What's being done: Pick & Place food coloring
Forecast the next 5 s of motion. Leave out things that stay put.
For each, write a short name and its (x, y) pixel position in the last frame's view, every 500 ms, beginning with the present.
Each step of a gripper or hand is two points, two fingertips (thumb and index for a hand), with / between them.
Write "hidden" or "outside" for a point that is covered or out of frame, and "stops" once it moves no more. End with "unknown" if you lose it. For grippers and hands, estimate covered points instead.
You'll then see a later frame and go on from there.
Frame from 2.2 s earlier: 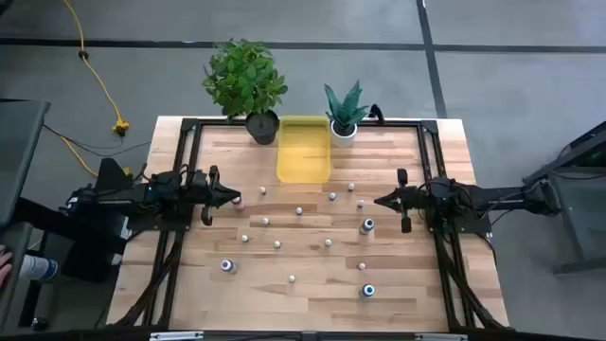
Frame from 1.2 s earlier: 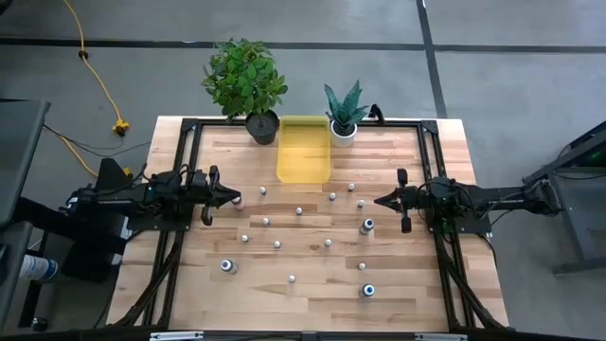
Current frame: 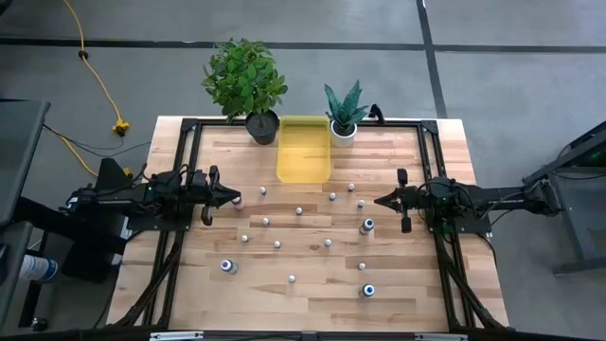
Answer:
robot's left gripper: (241, 196)/(241, 196) (241, 196)/(241, 196) (241, 196)/(241, 196) (241, 196)/(241, 196) (241, 196)/(241, 196) (241, 196)/(241, 196) (240, 193)/(240, 193) (232, 187)/(232, 187) (218, 182)/(218, 182) (208, 166)/(208, 166) (206, 180)/(206, 180)

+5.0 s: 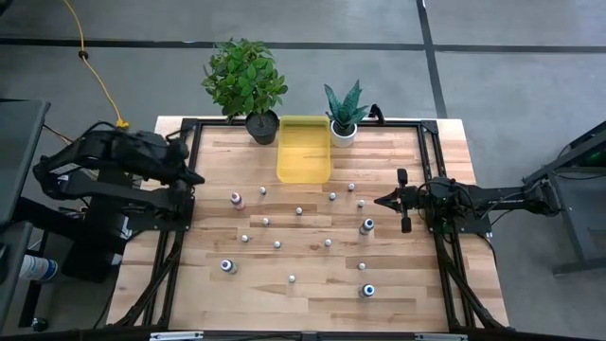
robot's left gripper: (206, 180)/(206, 180) (219, 192)/(219, 192) (229, 197)/(231, 201) (229, 191)/(235, 203) (232, 187)/(239, 199) (231, 191)/(237, 203) (233, 195)/(237, 202) (236, 198)/(239, 203) (249, 188)/(253, 193) (287, 178)/(291, 182) (292, 154)/(296, 157)

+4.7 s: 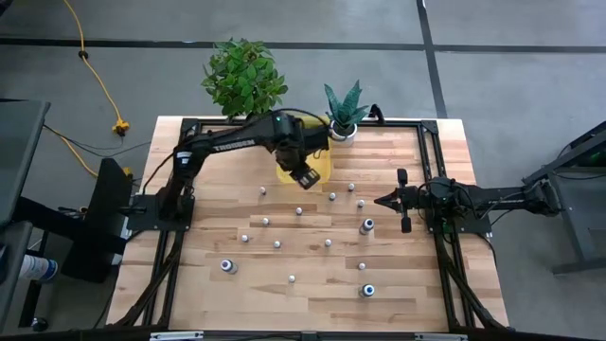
hand on the right: outside outside outside (313, 339)/(307, 337) (312, 339)/(303, 332) (312, 335)/(302, 326) (312, 336)/(301, 328) (312, 337)/(301, 329) (311, 339)/(301, 332) outside outside
robot's left gripper: (294, 170)/(298, 174) (294, 146)/(299, 148) (293, 144)/(299, 146) (289, 140)/(294, 142) (293, 137)/(298, 139) (292, 133)/(297, 134) (287, 136)/(292, 138) (284, 137)/(292, 141) (288, 130)/(296, 135) (296, 146)/(302, 153) (284, 181)/(287, 191)

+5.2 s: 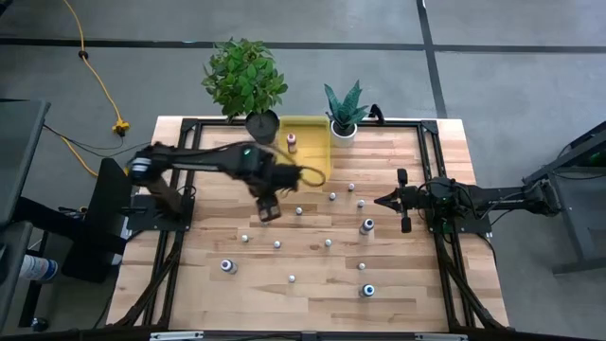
robot's left gripper: (265, 190)/(268, 200) (247, 193)/(252, 201) (257, 185)/(262, 192) (261, 186)/(266, 193) (260, 185)/(266, 192) (262, 187)/(264, 190) (263, 185)/(264, 188) (272, 171)/(274, 173) (284, 167)/(286, 169) (285, 162)/(287, 164) (289, 165)/(291, 166)

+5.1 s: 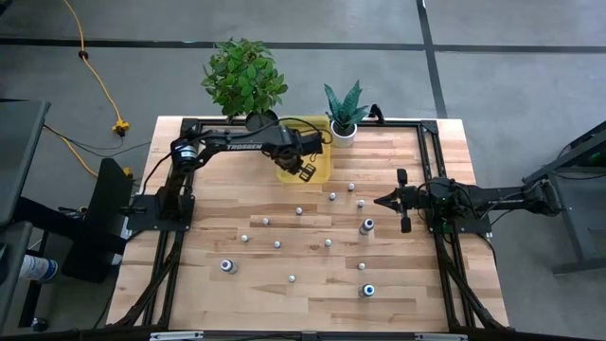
robot's left gripper: (289, 165)/(292, 166) (288, 167)/(290, 168) (286, 168)/(289, 168) (287, 171)/(290, 172) (286, 172)/(291, 174) (285, 164)/(292, 168) (283, 164)/(290, 170) (260, 201)/(265, 208) (232, 222)/(237, 228) (233, 229)/(238, 236) (241, 237)/(247, 243)

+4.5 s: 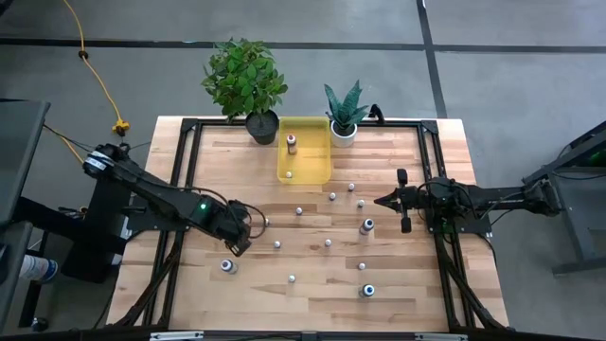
robot's left gripper: (233, 229)/(238, 236) (241, 237)/(247, 243) (243, 235)/(250, 241) (245, 236)/(249, 239) (246, 236)/(248, 237) (246, 233)/(247, 235) (261, 195)/(263, 197) (287, 174)/(289, 175) (294, 167)/(296, 168) (295, 169)/(297, 170) (292, 173)/(294, 174)

